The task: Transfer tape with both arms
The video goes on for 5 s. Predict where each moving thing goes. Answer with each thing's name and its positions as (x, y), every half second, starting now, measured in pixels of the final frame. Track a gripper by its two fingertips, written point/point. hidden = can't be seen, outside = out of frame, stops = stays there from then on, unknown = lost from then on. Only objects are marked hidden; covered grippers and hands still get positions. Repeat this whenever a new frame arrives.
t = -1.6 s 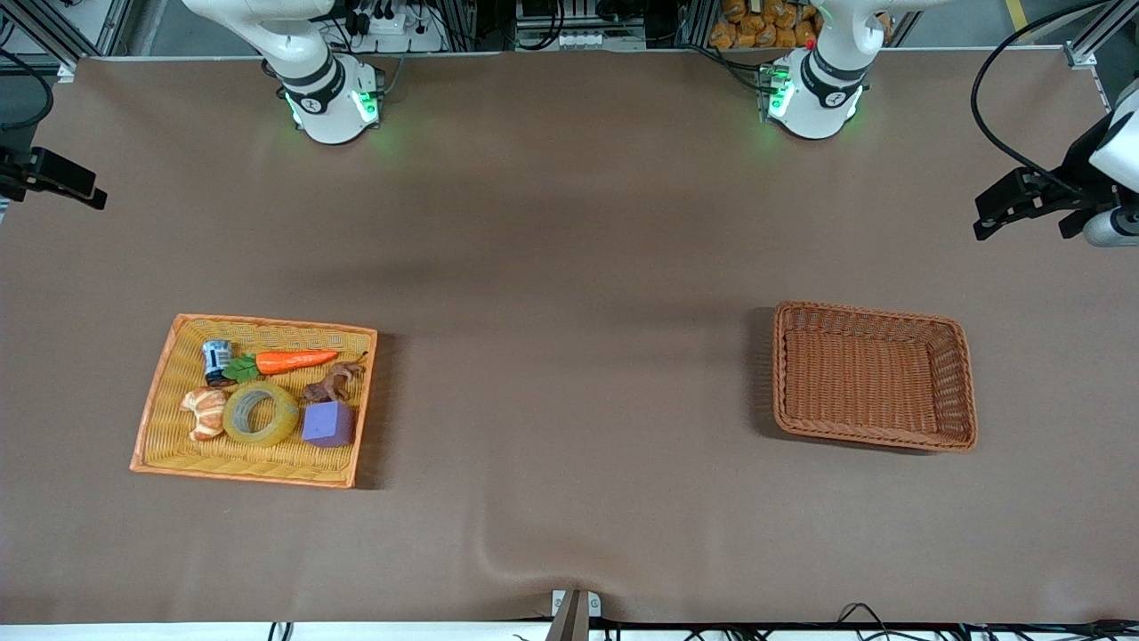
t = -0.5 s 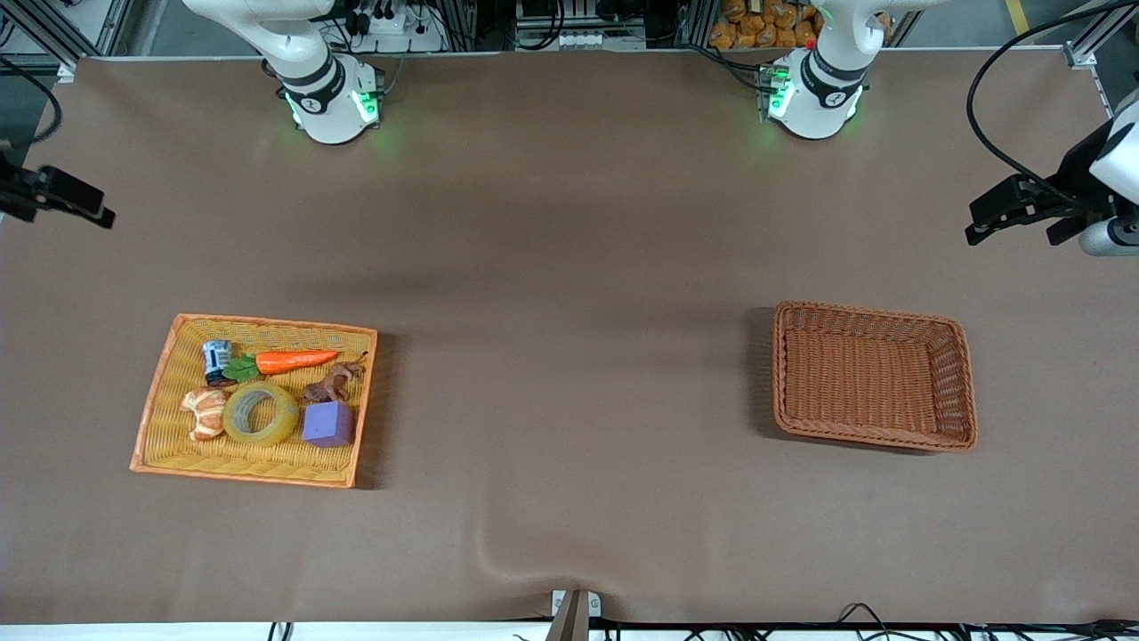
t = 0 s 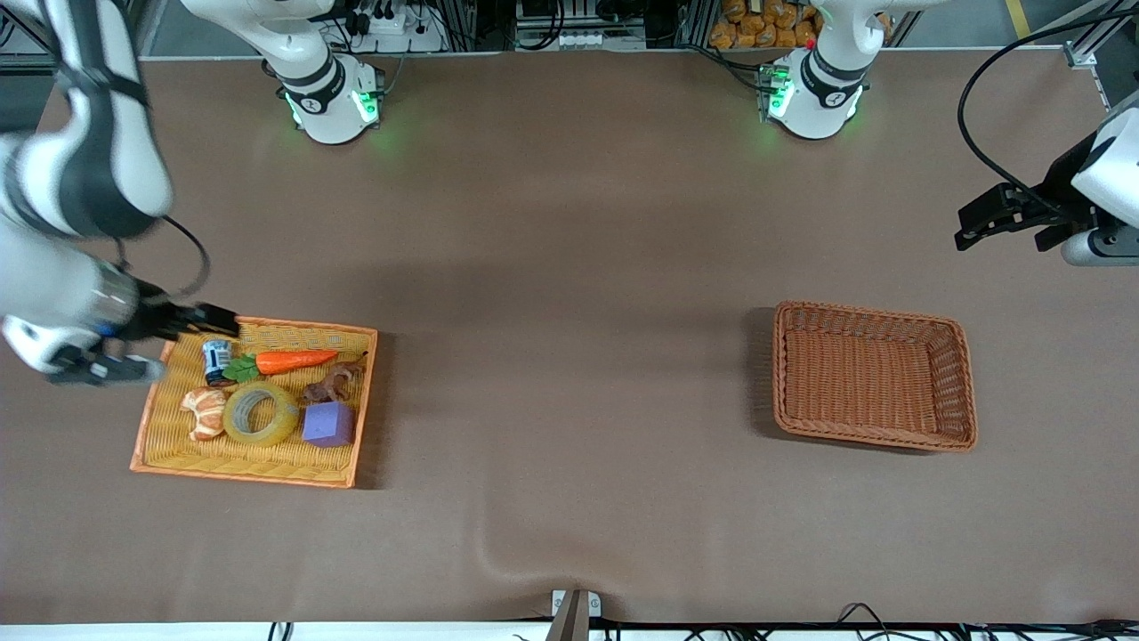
yellow tape roll: (260, 413) (260, 413) (260, 413) (260, 413) (260, 413) (260, 413) (260, 413) (260, 413) (260, 413) (260, 413) (302, 395)
robot's left gripper: (960, 245)/(1034, 245) (949, 257)/(1022, 258) (949, 266)/(1021, 266) (921, 292)/(991, 294) (877, 313)/(943, 316) (861, 331)/(926, 331) (846, 335)/(911, 332) (844, 340)/(909, 337) (832, 335)/(897, 333) stops
robot's right gripper: (184, 336)/(240, 333) (256, 365)/(303, 356) (234, 393)/(282, 382) (233, 405)/(281, 393) (240, 406)/(288, 393) (240, 406)/(288, 393) (245, 402)/(292, 389) (251, 397)/(297, 385) (270, 399)/(293, 393) (268, 398)/(280, 395) (302, 371)/(315, 367)

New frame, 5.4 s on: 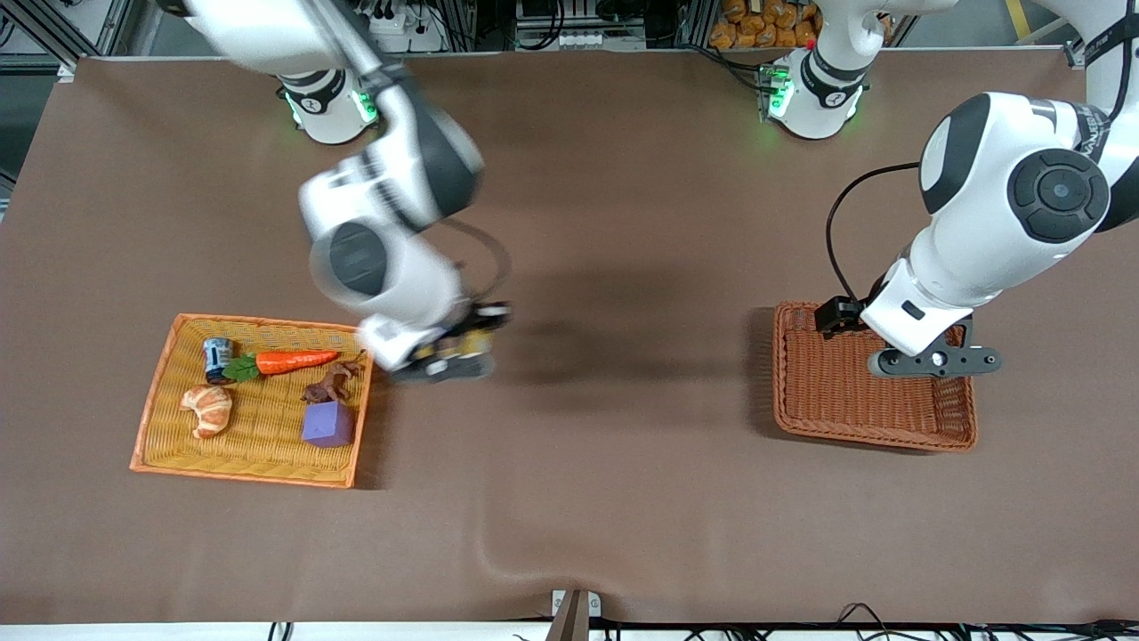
yellow tape roll: (454, 349) (588, 321) stops
robot's left gripper: (828, 333)/(893, 332) (835, 329)/(900, 327) (828, 326)/(894, 324) (799, 330)/(862, 329) (700, 332)/(758, 329) (636, 318)/(690, 315) (596, 317)/(646, 313) (582, 318)/(630, 314) (590, 315)/(636, 311) (598, 315)/(632, 312) (609, 325)/(620, 324)
robot's right gripper: (472, 327)/(485, 326) (605, 313)/(616, 313) (597, 327)/(627, 329) (454, 340)/(510, 349) (275, 328)/(332, 335) (116, 278)/(177, 277) (63, 245)/(132, 242) (53, 240)/(123, 237) stops

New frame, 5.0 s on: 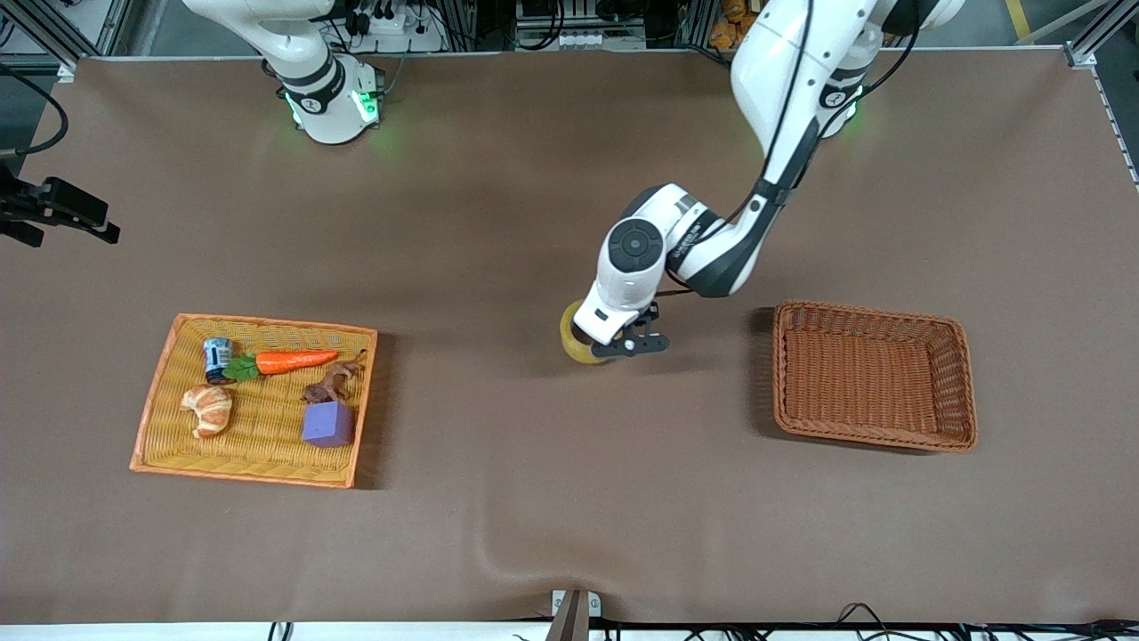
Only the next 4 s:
yellow tape roll: (591, 331) (712, 362) (822, 375) (828, 381) stops
robot's left gripper: (610, 328)/(621, 327) (745, 368)/(758, 367) (865, 370)/(877, 370) (848, 386)/(873, 385) (919, 396)/(980, 392) (989, 312)/(1064, 307) (988, 256)/(1066, 255) (968, 223)/(1046, 221) (963, 215)/(1040, 213)
robot's right gripper: (44, 240)/(115, 237) (29, 238)/(101, 236) (27, 238)/(100, 236) (25, 238)/(98, 235) (26, 238)/(99, 235) (26, 241)/(99, 238) (23, 240)/(96, 238) (17, 233)/(92, 232) (18, 232)/(93, 230)

